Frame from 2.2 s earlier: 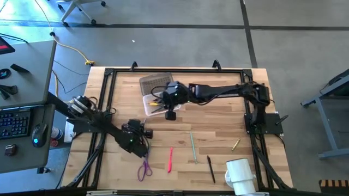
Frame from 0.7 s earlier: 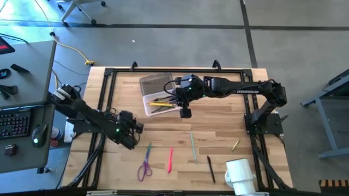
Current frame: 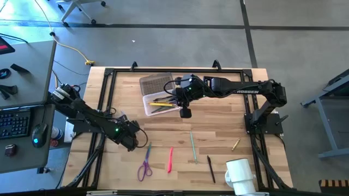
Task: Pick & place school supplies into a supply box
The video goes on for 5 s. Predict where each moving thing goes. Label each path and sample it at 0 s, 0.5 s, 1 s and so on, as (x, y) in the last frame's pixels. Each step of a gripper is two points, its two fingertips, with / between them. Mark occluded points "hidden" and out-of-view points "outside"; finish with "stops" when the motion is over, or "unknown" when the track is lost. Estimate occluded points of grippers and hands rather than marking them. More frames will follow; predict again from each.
robot's left gripper: (133, 127)/(136, 134) (136, 127)/(137, 134) (135, 111)/(138, 117) (124, 110)/(129, 115) (132, 114)/(136, 119) (134, 112)/(138, 116) (135, 112)/(140, 117) (135, 111)/(140, 115) (135, 110)/(137, 112) (137, 110)/(137, 111) (142, 107)/(143, 107)

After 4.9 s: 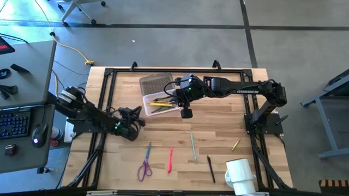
gray pen: (134, 118) (149, 109) (162, 104) (166, 104) stops
robot's left gripper: (141, 108)/(141, 108) (157, 103)/(158, 103) (163, 98)/(165, 99) (175, 93)/(177, 96) (171, 93)/(173, 96) (149, 89)/(150, 90) (145, 90)/(146, 90) (143, 85)/(144, 86) (141, 79)/(142, 80) stops
robot's right gripper: (170, 103)/(170, 102) (170, 103)/(170, 102) (177, 101)/(177, 100) (182, 101)/(182, 100) (184, 102)/(184, 102) (194, 117)/(194, 116) (212, 115)/(212, 114) (215, 127)/(215, 127) (220, 125)/(220, 124) (227, 132)/(225, 128) (232, 141)/(228, 135)

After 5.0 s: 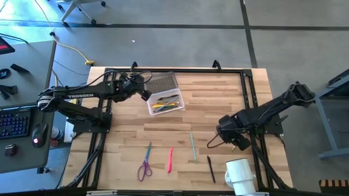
short yellow pencil: (236, 145) hidden hidden hidden hidden hidden hidden hidden hidden hidden (163, 102)
robot's left gripper: (143, 81)/(144, 82) (142, 80)/(143, 81) (142, 80)/(143, 81) (142, 80)/(143, 81) (142, 80)/(143, 81) (142, 80)/(143, 81) (142, 81)/(144, 82) (142, 81)/(144, 82) (142, 79)/(143, 80) (138, 74)/(139, 75) (139, 73)/(141, 73)
robot's right gripper: (232, 141)/(228, 135) (235, 145)/(230, 140) (236, 145)/(231, 140) (238, 146)/(233, 141) (236, 149)/(231, 144) (236, 149)/(232, 144) (232, 145)/(231, 145) (224, 143)/(224, 143) (194, 119)/(193, 119) (171, 102)/(171, 102) (171, 103)/(171, 101)

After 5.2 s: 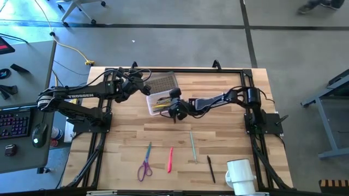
teal pencil: (194, 148) (194, 148) (194, 148) (194, 148) (194, 148) (194, 148) (194, 148) (194, 148) (194, 148) (188, 148) (186, 148)
robot's left gripper: (139, 73)/(140, 73) (139, 73)/(140, 73) (139, 73)/(140, 73) (141, 74)/(142, 75) (143, 76)/(144, 77) (143, 77)/(144, 77) (144, 78)/(146, 79) (145, 79)/(146, 80) (146, 80)/(147, 81) (147, 81)/(148, 82) (152, 93)/(152, 94)
robot's right gripper: (171, 102)/(171, 100) (177, 114)/(175, 112) (200, 134)/(198, 132) (201, 144)/(199, 142) (193, 130)/(193, 129) (193, 142)/(192, 141) (187, 138)/(187, 137) (188, 138)/(186, 136) (193, 143)/(190, 141) (193, 145)/(189, 144) (183, 137)/(180, 135)

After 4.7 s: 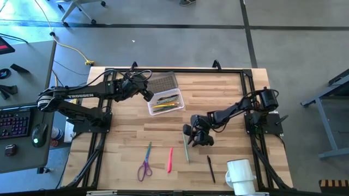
teal pencil: (186, 148) (187, 148) (186, 149) (186, 149) (186, 149) (186, 149) (186, 149) (186, 149) (185, 146) (179, 136) (179, 136)
black pen: (211, 169) (211, 169) (211, 169) (211, 169) (211, 171) (198, 167) (197, 166) (196, 165) (193, 159) (181, 131) (165, 102)
robot's left gripper: (147, 81)/(148, 82) (154, 104)/(154, 105) (156, 117)/(156, 119) (158, 120)/(158, 121) (158, 120)/(158, 121) (158, 120)/(158, 121) (158, 120)/(158, 121) (158, 120)/(158, 121) (158, 120)/(158, 121) (156, 114)/(156, 116) (147, 94)/(148, 95)
robot's right gripper: (192, 146)/(189, 145) (185, 138)/(182, 135) (205, 156)/(202, 155) (209, 162)/(207, 161) (210, 162)/(207, 162) (202, 155)/(199, 154) (201, 160)/(198, 159) (201, 163)/(198, 162) (195, 156)/(195, 156) (183, 130)/(183, 130) (163, 102)/(163, 101)

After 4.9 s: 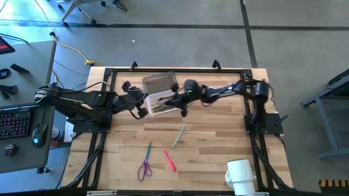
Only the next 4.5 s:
robot's left gripper: (147, 94)/(148, 95) (148, 96)/(149, 98) (146, 98)/(147, 99) (142, 99)/(142, 100) stops
robot's right gripper: (166, 104)/(166, 104) (165, 101)/(164, 100) (164, 105)/(162, 101) (174, 143)/(170, 141) (180, 147)/(176, 144) (177, 141)/(174, 138) (179, 142)/(176, 139) (179, 144)/(176, 141) (181, 146)/(178, 144) (177, 144)/(177, 143)

